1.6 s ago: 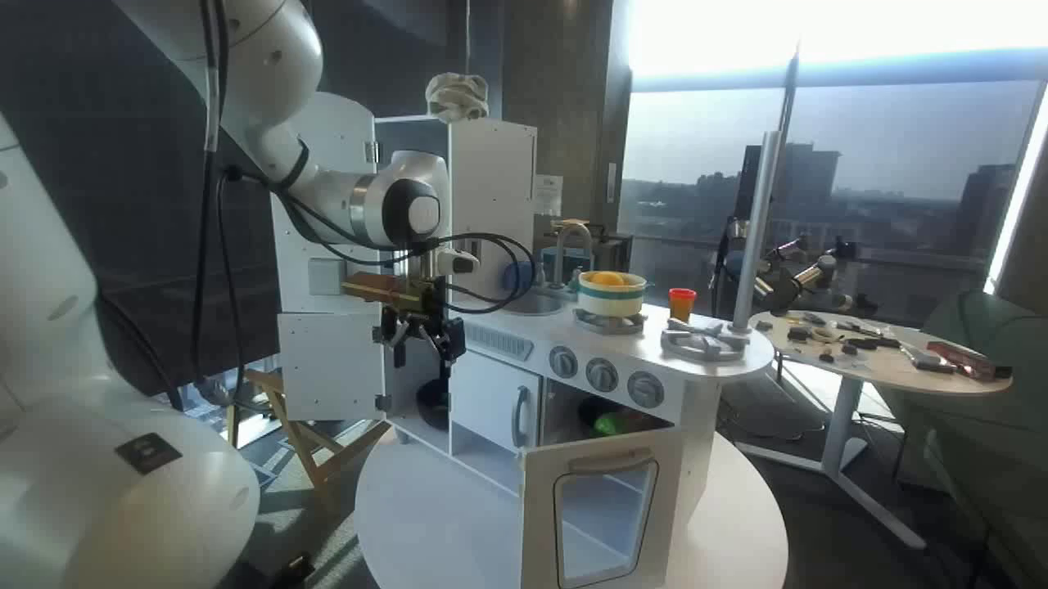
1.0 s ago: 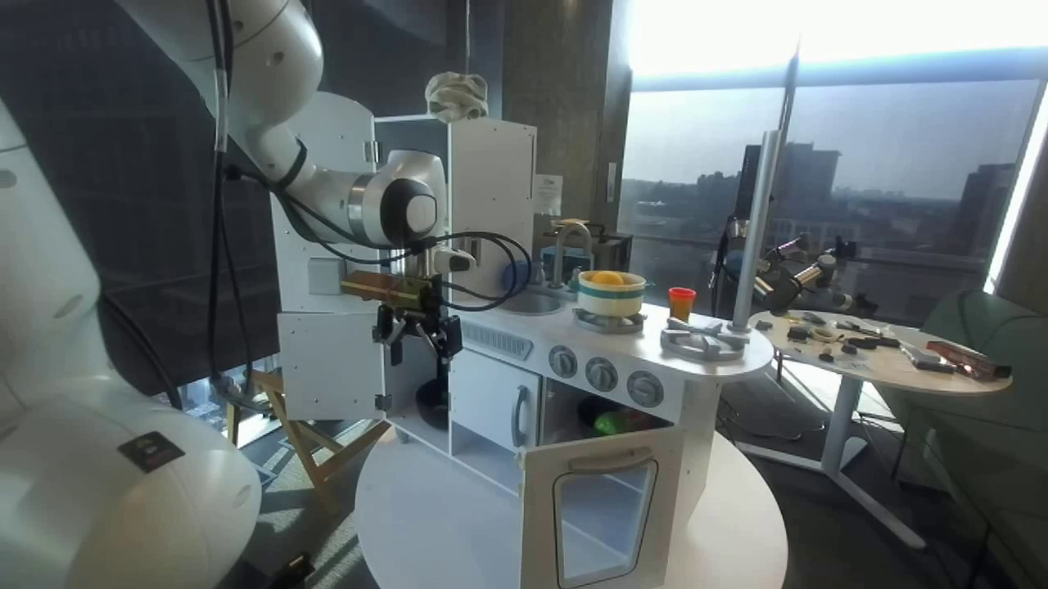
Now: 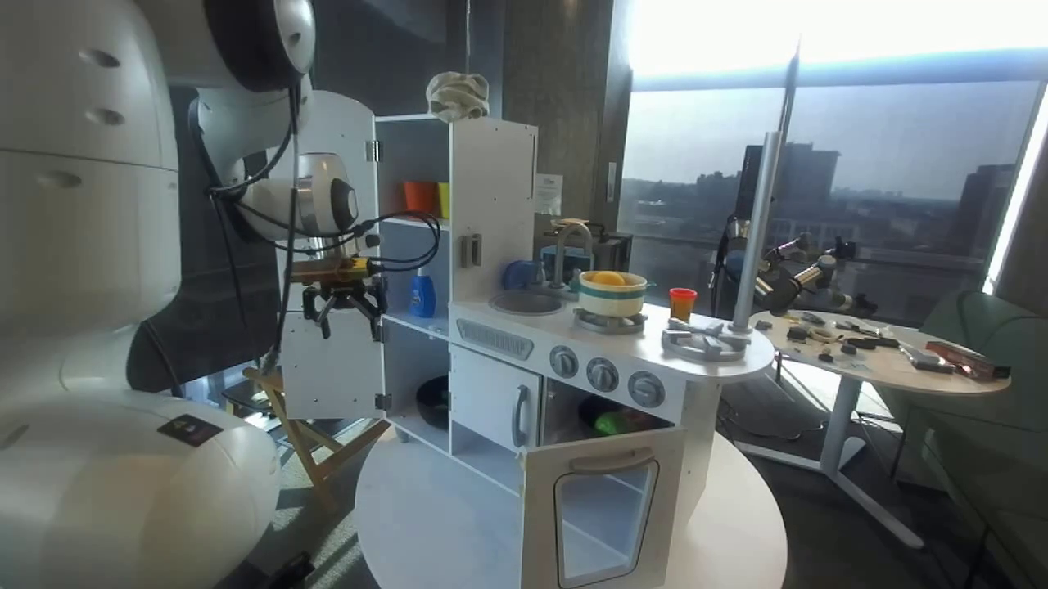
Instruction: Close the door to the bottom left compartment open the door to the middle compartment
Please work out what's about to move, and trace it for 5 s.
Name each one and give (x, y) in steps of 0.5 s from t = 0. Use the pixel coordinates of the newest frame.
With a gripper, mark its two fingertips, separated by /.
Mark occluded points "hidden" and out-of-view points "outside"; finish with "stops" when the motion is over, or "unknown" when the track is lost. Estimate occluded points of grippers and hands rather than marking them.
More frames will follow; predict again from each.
gripper: (374, 333)/(330, 338) (357, 327)/(316, 329) (314, 322)/(278, 320) (323, 306)/(295, 298) (326, 310)/(302, 299) (317, 319)/(294, 307) (311, 323)/(288, 311) (310, 318)/(287, 306) (316, 324)/(294, 312) (323, 324)/(300, 316) (343, 328)/(324, 324)

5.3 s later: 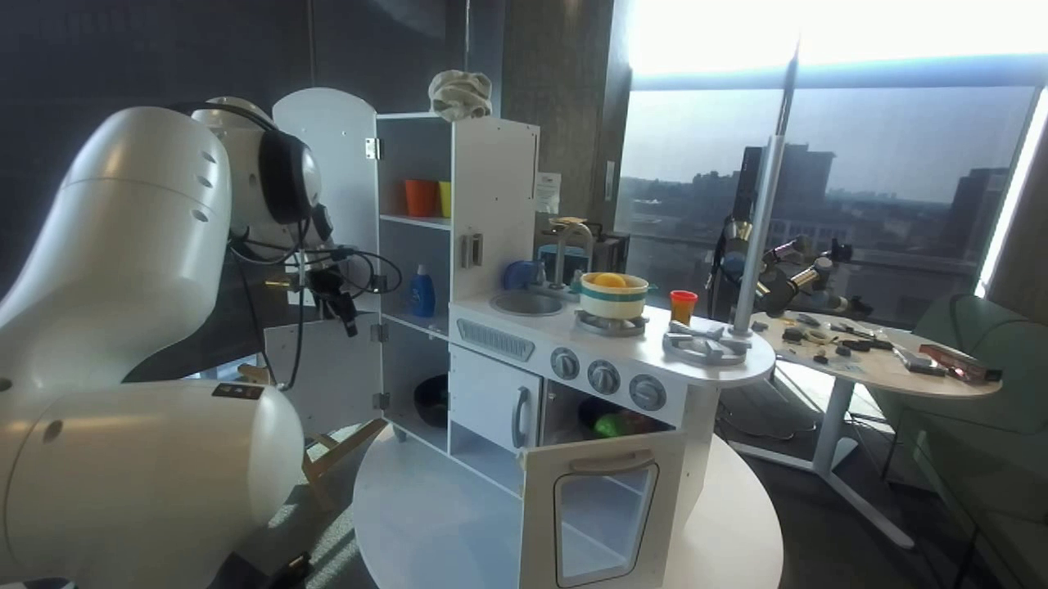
white lower fridge door with gray handle: (326, 376) (352, 389) (385, 392) (408, 385) stops
gripper: (354, 334)/(337, 331) (356, 324)/(340, 326) (352, 317)/(337, 326) (383, 333)/(356, 340) (413, 359)/(380, 361) (450, 386)/(414, 384) (485, 401)/(449, 395) (486, 399)/(450, 393) (485, 405)/(448, 400) (510, 424)/(471, 418) (530, 425)/(489, 421)

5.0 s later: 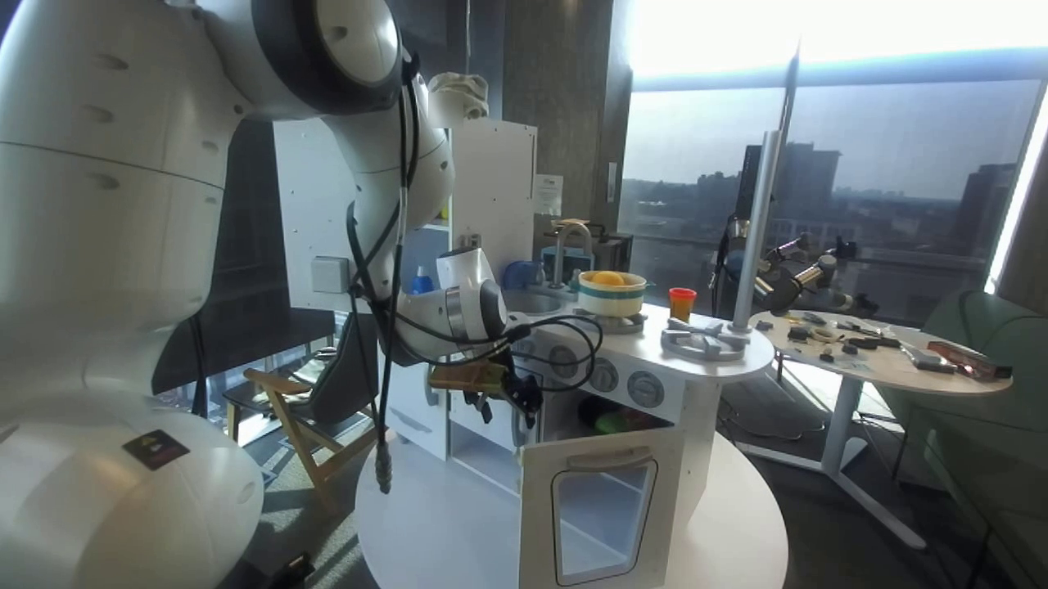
gripper: (530, 425)/(489, 421) (524, 422)/(484, 420) (523, 415)/(482, 415) (518, 421)/(477, 421) (507, 427)/(463, 428) (481, 449)/(434, 455) (480, 482)/(430, 486) (497, 452)/(456, 437) (513, 422)/(481, 395) (529, 402)/(502, 372) (541, 402)/(519, 371)

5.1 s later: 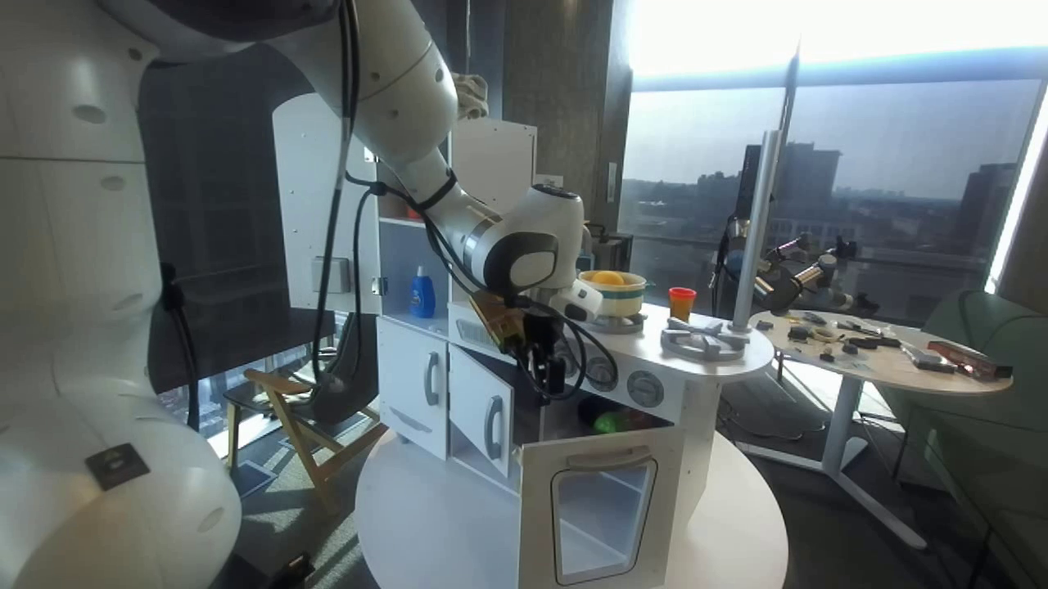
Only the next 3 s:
white cabinet door with gray handle: (480, 409) (476, 411) (472, 412) (447, 419) (418, 416) (402, 405) (387, 394)
gripper: (544, 405)/(522, 373) (550, 424)/(530, 392) (526, 443)/(500, 412) (500, 441)/(464, 418) (472, 441)/(428, 426) (430, 441)/(387, 422) (442, 435)/(405, 409)

